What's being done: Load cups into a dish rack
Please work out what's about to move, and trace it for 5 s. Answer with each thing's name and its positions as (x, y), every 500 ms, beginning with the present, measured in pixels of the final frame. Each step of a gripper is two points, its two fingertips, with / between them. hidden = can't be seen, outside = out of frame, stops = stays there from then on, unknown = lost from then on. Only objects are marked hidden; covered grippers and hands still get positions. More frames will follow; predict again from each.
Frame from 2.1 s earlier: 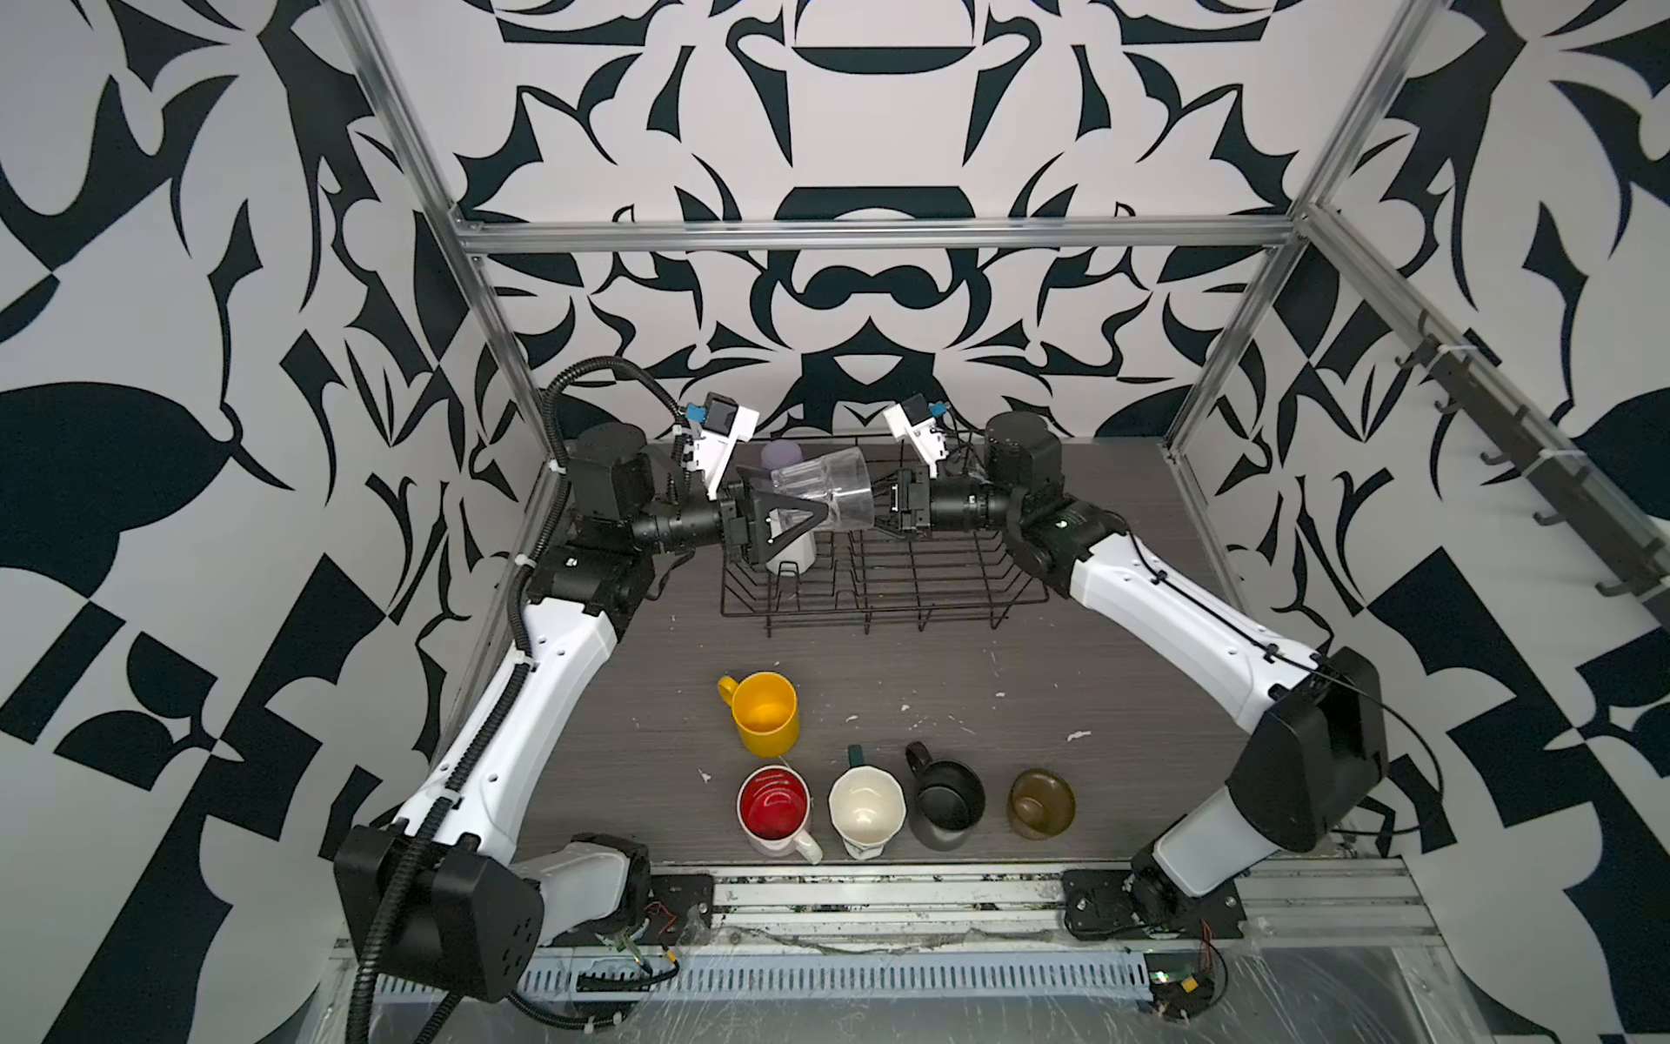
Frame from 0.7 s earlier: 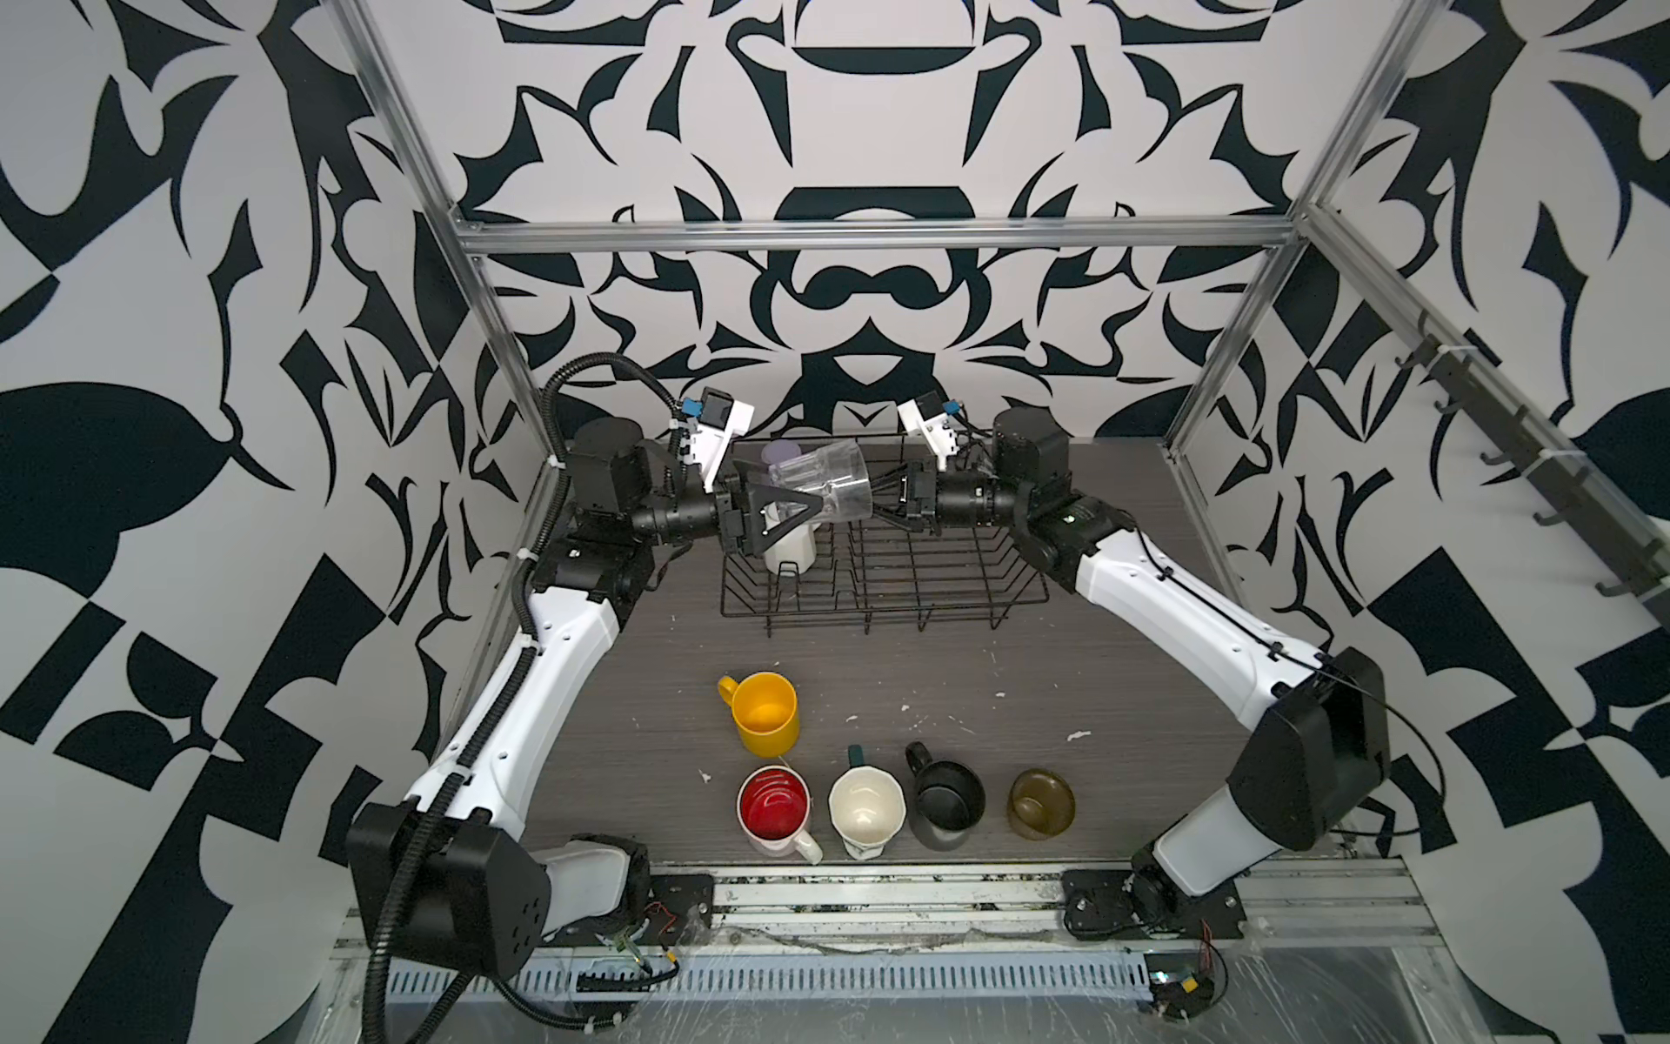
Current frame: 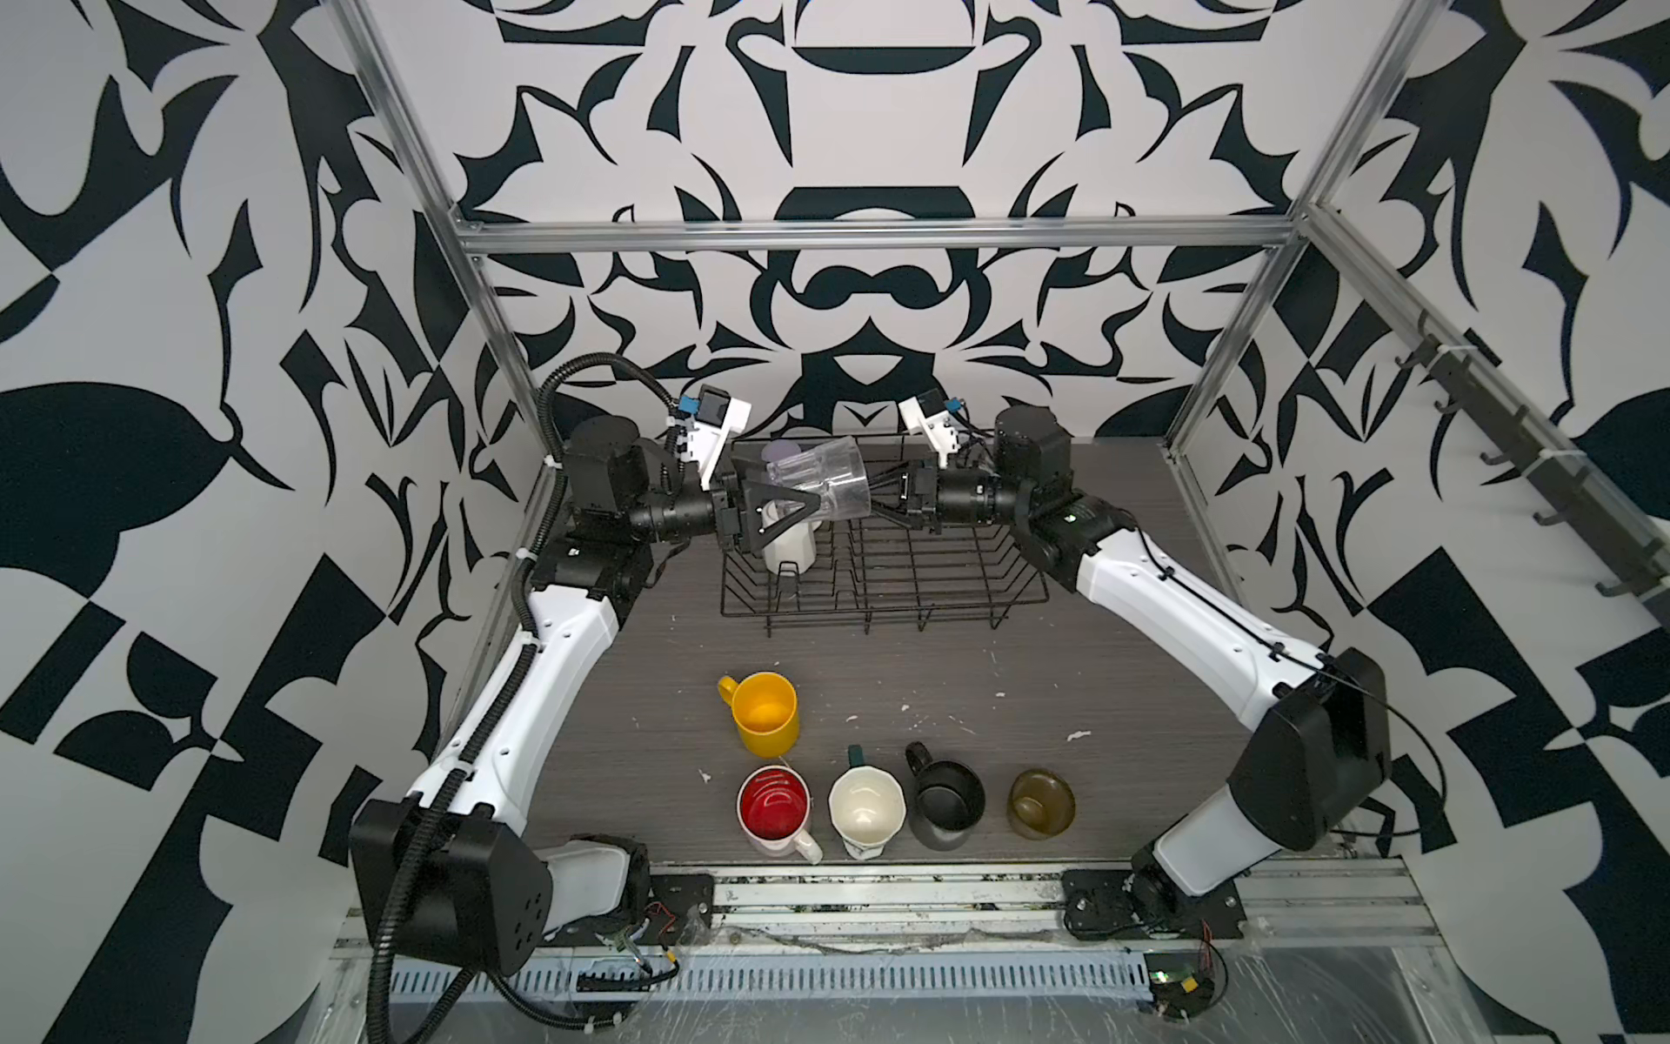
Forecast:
clear plastic cup: (819, 483) (806, 499) (799, 492) (791, 485) (788, 483) (788, 480) (793, 480) (791, 480) (778, 467) (770, 472) (775, 506)
robot's left gripper: (803, 478)/(819, 501) (800, 475)/(821, 502) (798, 473)/(819, 503) (796, 471)/(817, 506) (795, 469)/(817, 506) (797, 467)/(815, 501) (795, 472)/(815, 501) (785, 474)/(812, 498) (762, 460)/(800, 473) (734, 490)/(780, 487) (747, 517)/(798, 514)
robot's right gripper: (843, 495)/(844, 496) (837, 497)/(838, 499) (830, 494)/(831, 495) (825, 491)/(826, 493) (825, 483)/(825, 484) (819, 481)/(819, 483) (820, 488)/(820, 489) (827, 486)/(835, 498) (910, 486)/(929, 498) (983, 510)/(1017, 519) (994, 532)/(1032, 539)

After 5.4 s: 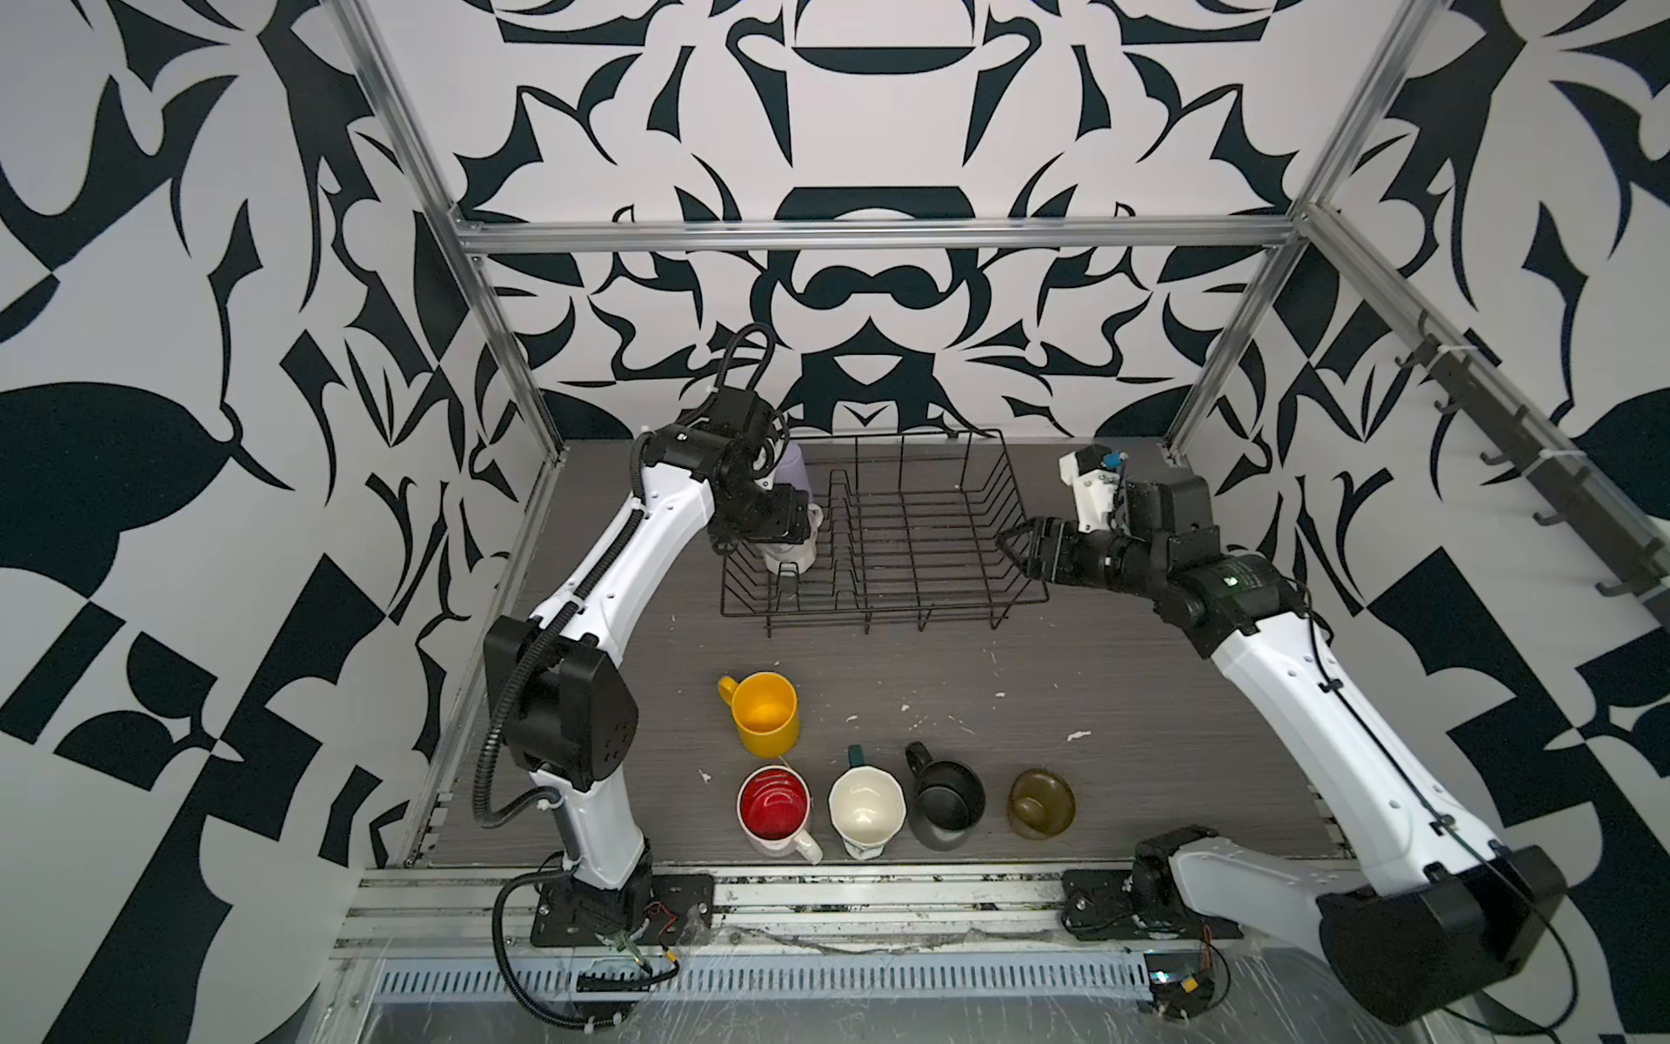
clear plastic cup: (785, 538) (785, 559) (784, 567) stops
robot's left gripper: (754, 533)/(807, 534) (755, 560)/(806, 563) (757, 578)/(807, 581) (755, 583)/(808, 587) (749, 578)/(811, 584) (717, 527)/(787, 530) (667, 644)/(738, 629) (701, 705)/(763, 685) (717, 720)/(763, 702) (727, 727)/(762, 713) (732, 725)/(757, 714)

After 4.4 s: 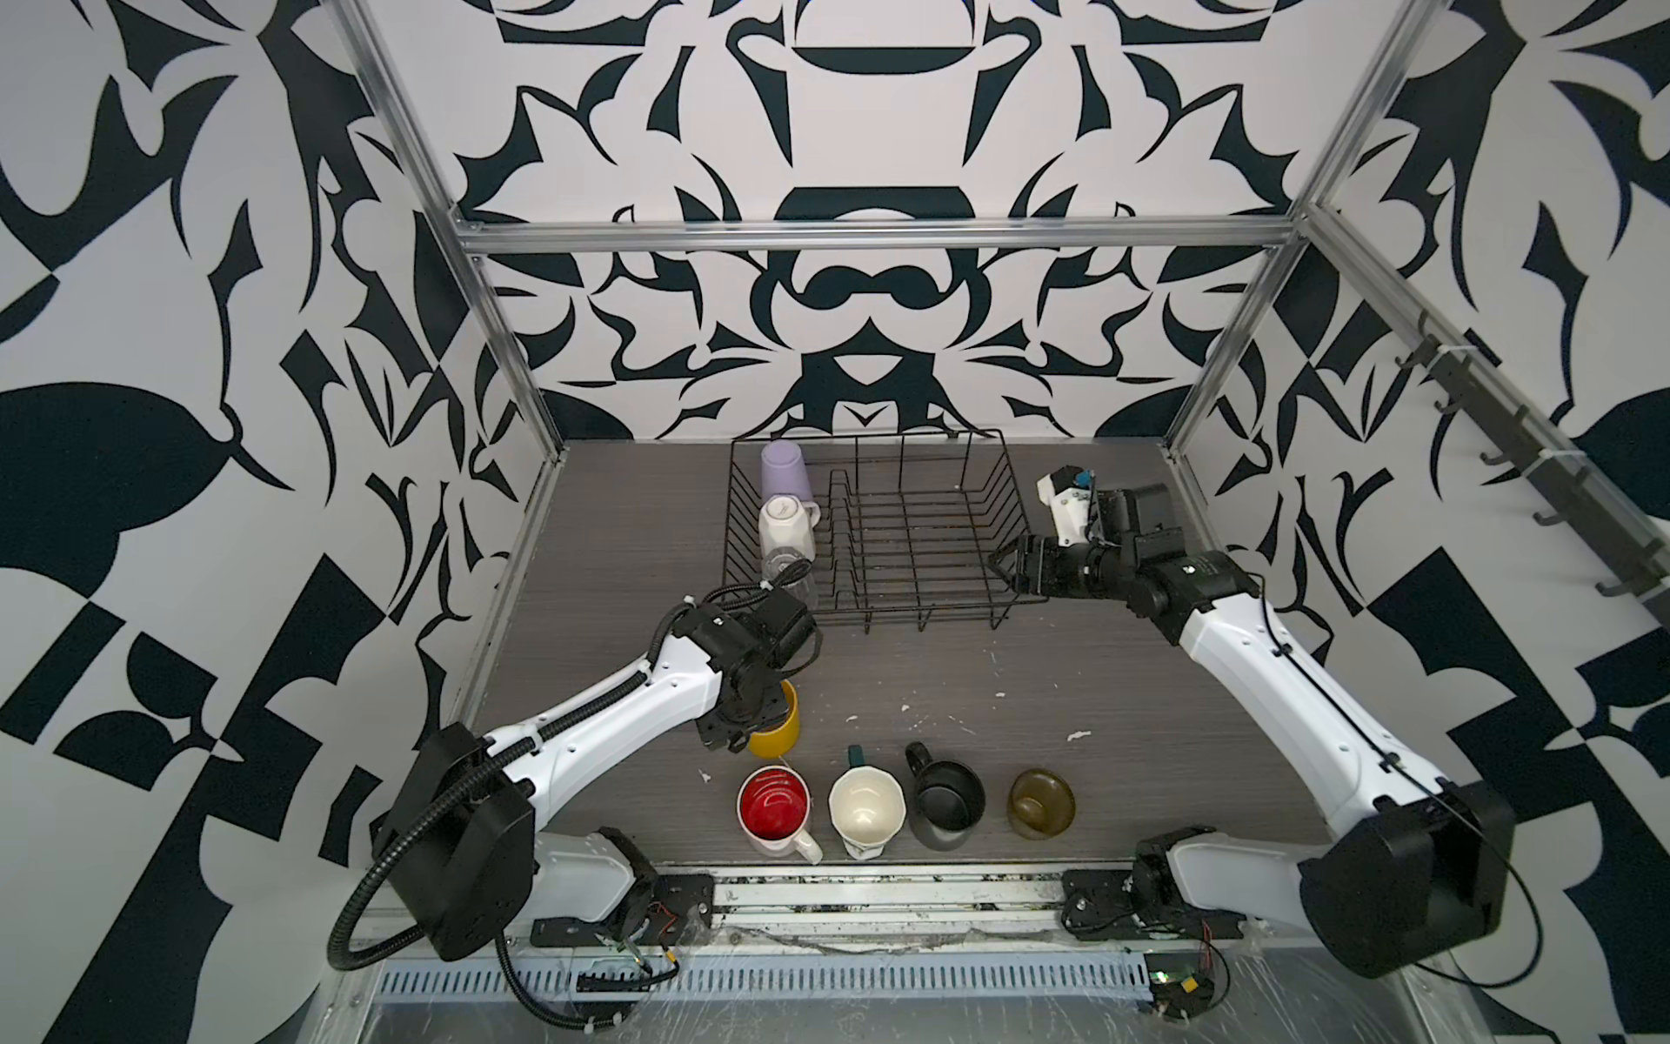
yellow mug: (765, 718) (765, 718) (767, 714) (765, 705) (733, 695) (717, 652) (750, 573) (782, 494) (819, 483) (848, 516) (851, 522)
robot's left gripper: (724, 729)/(761, 714) (733, 723)/(759, 711) (734, 721)/(749, 714) (736, 715)/(742, 713) (705, 700)/(711, 697) (630, 666)/(637, 662) (630, 550)/(635, 546) (749, 479)/(752, 476) (808, 484)/(810, 484) (826, 502)/(827, 504) (831, 500)/(833, 503)
robot's right gripper: (989, 561)/(1027, 564) (989, 563)/(1027, 566) (991, 563)/(1029, 566) (992, 563)/(1030, 566) (993, 564)/(1031, 566) (993, 565)/(1033, 567) (991, 551)/(1030, 554) (952, 505)/(969, 506) (917, 506)/(927, 506) (917, 505)/(926, 506) (906, 521)/(912, 520)

